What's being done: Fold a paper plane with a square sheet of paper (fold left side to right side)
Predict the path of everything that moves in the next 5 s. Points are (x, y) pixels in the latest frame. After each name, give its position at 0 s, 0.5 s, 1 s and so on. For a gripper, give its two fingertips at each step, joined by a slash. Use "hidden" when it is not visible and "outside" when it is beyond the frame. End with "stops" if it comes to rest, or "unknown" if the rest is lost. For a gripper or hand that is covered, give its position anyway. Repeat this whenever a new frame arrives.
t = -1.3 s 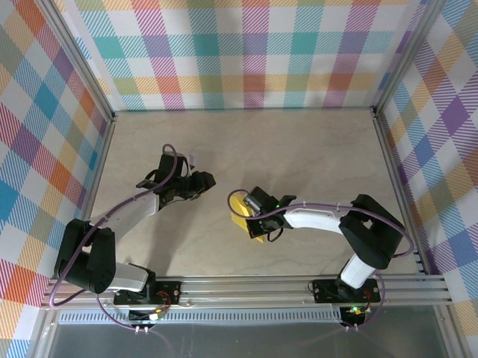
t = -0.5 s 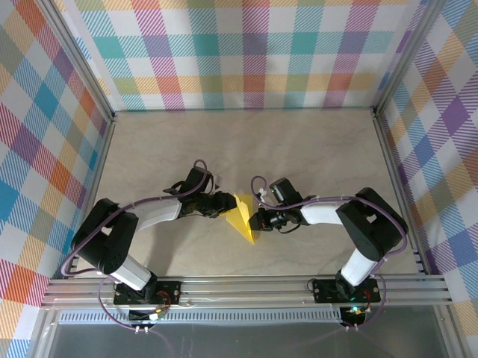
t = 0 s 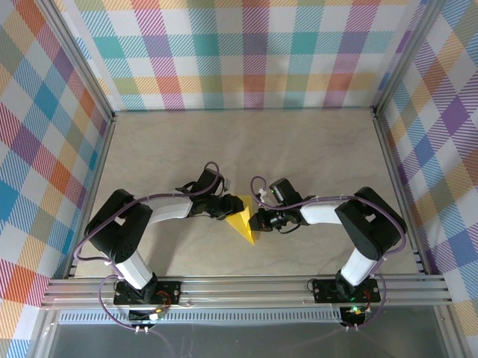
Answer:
robot's left gripper: (236, 213)/(243, 210) (236, 213)/(244, 210) (237, 213)/(244, 210) (237, 213)/(244, 210) (237, 212)/(244, 210) (237, 212)/(244, 210) (237, 212)/(244, 210) (236, 212)/(244, 209) (245, 205)/(246, 205) (246, 211)/(246, 211) (245, 212)/(246, 211)
robot's right gripper: (249, 229)/(249, 229) (249, 230)/(250, 230) (251, 222)/(258, 222) (249, 218)/(255, 219) (251, 218)/(252, 219) (255, 218)/(255, 218) stops

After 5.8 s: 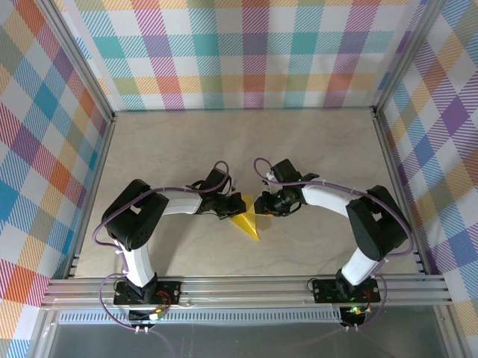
robot's right gripper: (257, 213)/(262, 213) (250, 228)/(250, 228) (251, 234)/(251, 234) (252, 236)/(252, 236) (253, 238)/(253, 238) (253, 239)/(254, 239) (257, 244)/(257, 244) (257, 236)/(257, 236) (250, 228)/(250, 228) (253, 230)/(253, 230) (253, 231)/(253, 231)

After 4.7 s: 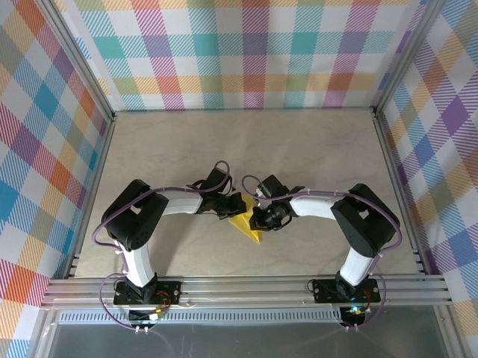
robot's left gripper: (246, 211)/(246, 211) (244, 214)/(244, 214) (248, 217)/(249, 217) (247, 219)/(248, 219) (246, 218)/(247, 218) (245, 214)/(245, 214) (241, 206)/(241, 206) (236, 197)/(237, 197) (223, 187)/(223, 187) (240, 201)/(240, 201) (242, 206)/(242, 206)

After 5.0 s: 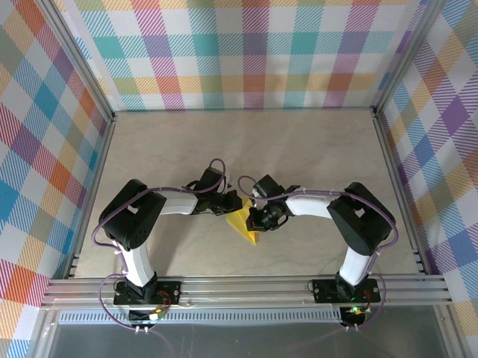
robot's left gripper: (242, 206)/(242, 206) (242, 206)/(242, 206) (242, 206)/(242, 206) (241, 206)/(242, 206) (241, 206)/(242, 206) (241, 207)/(241, 207) (240, 207)/(241, 207) (240, 207)/(241, 207) (239, 202)/(244, 201) (218, 182)/(229, 180) (209, 186)/(221, 184)
robot's right gripper: (250, 231)/(250, 231) (247, 231)/(247, 231) (243, 224)/(243, 224) (245, 227)/(245, 227) (249, 234)/(250, 234) (253, 238)/(253, 238) (256, 241)/(256, 241) (259, 244)/(259, 244) (260, 233)/(265, 234) (251, 215)/(262, 214) (247, 215)/(254, 214)

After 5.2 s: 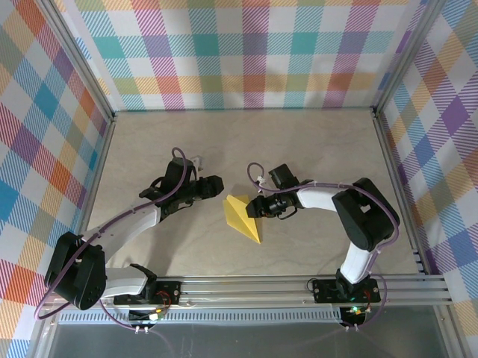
yellow folded paper: (241, 216) (241, 212) (241, 175) (238, 173) (237, 173) (237, 166) (240, 163) (240, 164) (246, 161) (264, 173) (265, 188)
robot's left gripper: (208, 186)/(221, 184) (208, 178)/(220, 174) (216, 157)/(224, 157) (231, 162)/(236, 162) (236, 163)/(237, 163) (233, 157)/(233, 157) (236, 154)/(236, 154) (237, 154)/(237, 154) (230, 156)/(235, 158) (177, 163)/(194, 162) (152, 170)/(172, 167)
robot's right gripper: (247, 216)/(253, 215) (250, 208)/(250, 208) (252, 176)/(252, 176) (250, 174)/(250, 173) (248, 175)/(248, 175) (256, 176)/(264, 169) (249, 183)/(255, 179) (248, 174)/(249, 172) (254, 171)/(254, 171) (270, 179)/(271, 179) (268, 191)/(269, 189)

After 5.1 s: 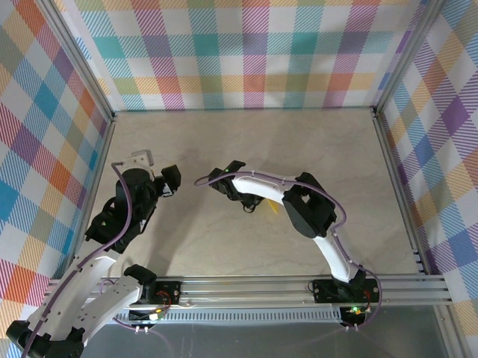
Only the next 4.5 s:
yellow folded paper: (264, 191) (261, 196) (261, 196) (261, 196) (262, 196) (260, 194) (246, 187) (246, 198) (245, 204) (245, 208)
robot's left gripper: (152, 171)/(172, 167) (159, 172)/(181, 169) (189, 180)/(206, 177) (225, 195)/(237, 191) (248, 193)/(257, 190) (255, 190)/(256, 190) (235, 177)/(236, 177) (238, 190)/(238, 190) (237, 194)/(237, 194) (235, 199)/(237, 199)
robot's right gripper: (266, 194)/(268, 192) (259, 205)/(268, 199) (275, 198)/(291, 196) (286, 191)/(308, 195) (293, 190)/(312, 198) (290, 193)/(309, 201) (266, 193)/(282, 197) (252, 189)/(258, 192) (251, 181)/(254, 182) (253, 188)/(253, 188)

